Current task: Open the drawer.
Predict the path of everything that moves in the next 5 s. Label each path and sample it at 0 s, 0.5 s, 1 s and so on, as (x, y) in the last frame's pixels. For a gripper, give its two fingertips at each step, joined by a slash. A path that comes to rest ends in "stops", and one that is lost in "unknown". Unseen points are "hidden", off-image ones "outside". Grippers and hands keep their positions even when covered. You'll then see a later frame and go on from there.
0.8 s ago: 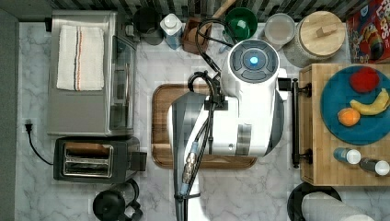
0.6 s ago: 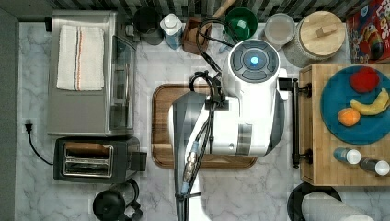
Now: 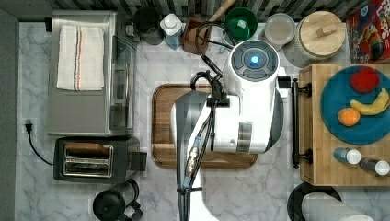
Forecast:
gripper: (248, 111)/(225, 90) (255, 102)/(226, 91) (288, 111)/(258, 106) (324, 114)/(294, 108) (323, 107)/(293, 101) (313, 110)/(286, 106) (307, 116)/(281, 112) (302, 119)/(276, 116) (301, 119)/(276, 116) (301, 118)/(276, 115) (299, 116)/(275, 110)

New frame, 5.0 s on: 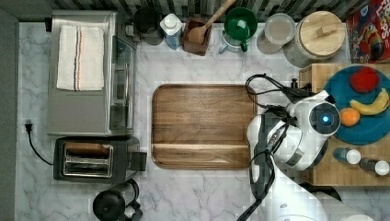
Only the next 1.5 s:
wooden drawer with black handle: (336, 125) (311, 125) (287, 125) (277, 125)
gripper: (299, 116)/(275, 110) (274, 111)/(250, 105) (236, 108)/(212, 105) (235, 109)/(211, 106)

